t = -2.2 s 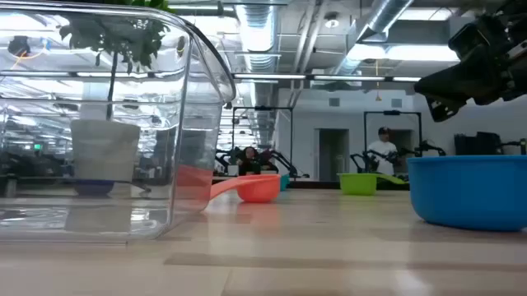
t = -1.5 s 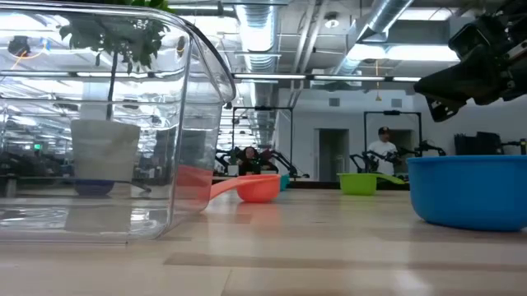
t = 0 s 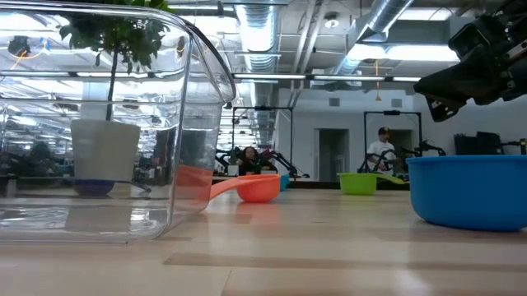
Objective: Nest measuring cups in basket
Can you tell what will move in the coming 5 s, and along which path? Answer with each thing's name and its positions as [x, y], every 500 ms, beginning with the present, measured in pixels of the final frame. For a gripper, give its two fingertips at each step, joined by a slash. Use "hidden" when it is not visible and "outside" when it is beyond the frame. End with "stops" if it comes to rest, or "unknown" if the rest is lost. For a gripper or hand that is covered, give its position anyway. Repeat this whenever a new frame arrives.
robot's left gripper: [107, 20]/[107, 20] [123, 8]/[123, 8] [145, 8]/[145, 8] [145, 10]/[145, 10] [145, 48]/[145, 48] [165, 72]/[165, 72] [228, 47]/[228, 47] [268, 11]/[269, 7] [270, 19]/[273, 9] [268, 28]/[270, 17] [299, 81]/[304, 73]
robot's right gripper: [417, 86]/[412, 91] [416, 87]/[410, 90] [418, 81]/[412, 86] [411, 65]/[407, 74] [408, 13]/[404, 22] [400, 15]/[396, 24] outside outside outside [445, 19]/[444, 33] [461, 60]/[461, 72]

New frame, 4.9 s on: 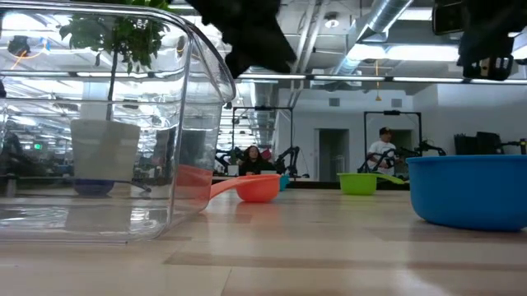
blue measuring cup: [478, 192] [478, 192] [477, 192] [477, 192] [476, 192] [396, 186] [352, 183] stops
robot's left gripper: [291, 74]/[295, 66] [370, 67]/[374, 58] [445, 102]/[454, 92] [514, 78]/outside [455, 159]/[465, 156] [393, 182]/[398, 185] [362, 147]/[366, 143] outside outside [315, 10]/outside outside
robot's right gripper: [460, 55]/[460, 67] [516, 99]/[518, 107] outside outside outside outside outside outside outside outside outside

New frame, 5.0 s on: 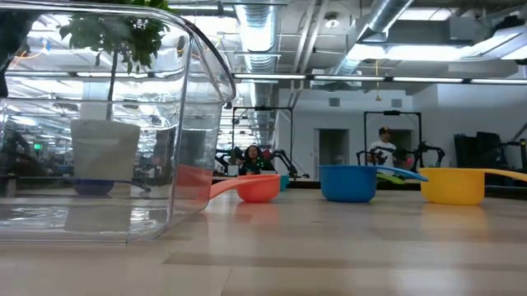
pink measuring cup: hidden hidden hidden hidden hidden hidden hidden hidden [500, 188] [415, 185] [398, 185]
robot's left gripper: outside [174, 9]/outside [163, 22]/[159, 11] [181, 17]/[177, 6] [187, 12]/outside [187, 12]/outside [187, 9]/outside [187, 9]/outside [187, 9]/outside [187, 10]/outside [178, 18]/[173, 7]
robot's right gripper: outside outside outside outside outside outside outside outside [442, 198]/[450, 200] [338, 65]/[346, 74] [481, 19]/[487, 30]

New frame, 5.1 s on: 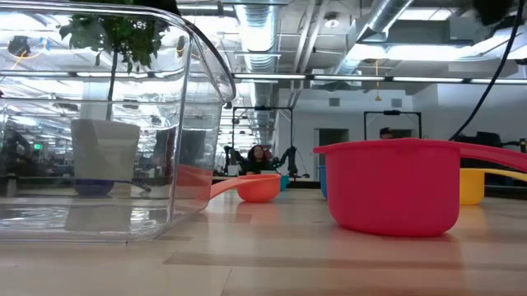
pink measuring cup: [398, 185] [398, 185] [398, 185] [398, 185] [398, 185] [397, 185] [396, 185] [396, 185] [372, 184] [319, 77] [245, 16]
robot's left gripper: [178, 19]/[173, 8] [167, 32]/[162, 22] [114, 50]/[111, 40] outside outside outside outside outside outside outside [97, 6]/outside
robot's right gripper: [482, 23]/[489, 36] [401, 41]/[415, 56] [339, 65]/[346, 75] [347, 120]/[351, 123] [363, 124]/[367, 129] [386, 161]/[386, 161] [362, 138]/[365, 140] [365, 167]/[366, 166] [363, 182]/[365, 181] [371, 99]/[371, 99] outside

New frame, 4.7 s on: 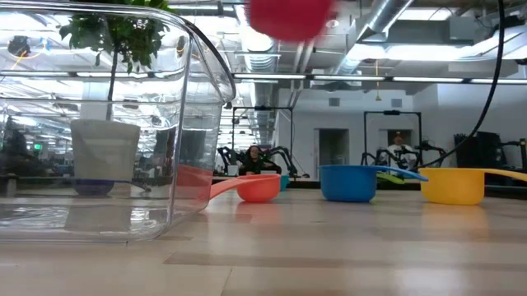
pink measuring cup: [291, 8] [205, 22] [118, 36] [72, 49] [62, 69] [64, 98] [23, 154] [12, 167] stops
robot's left gripper: [103, 5]/outside [96, 2]/outside [99, 0]/outside [99, 1]/outside [99, 1]/outside [99, 1]/outside [99, 1]/outside [89, 2]/outside outside outside outside
robot's right gripper: [304, 16]/[304, 16] [187, 19]/[187, 20] [130, 34]/[131, 34] [110, 45]/[111, 45] [103, 82]/[104, 82] [92, 72]/[103, 81] [86, 65]/[104, 81] outside/[277, 8] [384, 14]/[388, 17] [416, 92]/[423, 93] [370, 127]/[375, 128]

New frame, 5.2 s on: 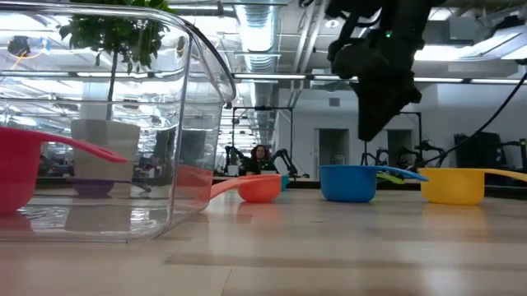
blue measuring cup: [352, 183] [352, 183] [352, 183] [352, 183] [345, 180] [336, 176] [313, 139] [231, 7] [133, 11] [35, 15] [30, 56]
robot's right gripper: [363, 141]/[368, 142] [339, 176]/[343, 177] [338, 150]/[342, 150] [342, 155]/[350, 155] [347, 175]/[357, 174] [346, 198]/[355, 196] [311, 164]/[312, 164] [220, 11]/[220, 12] outside [27, 25]/[28, 26] [27, 73]/[28, 73]

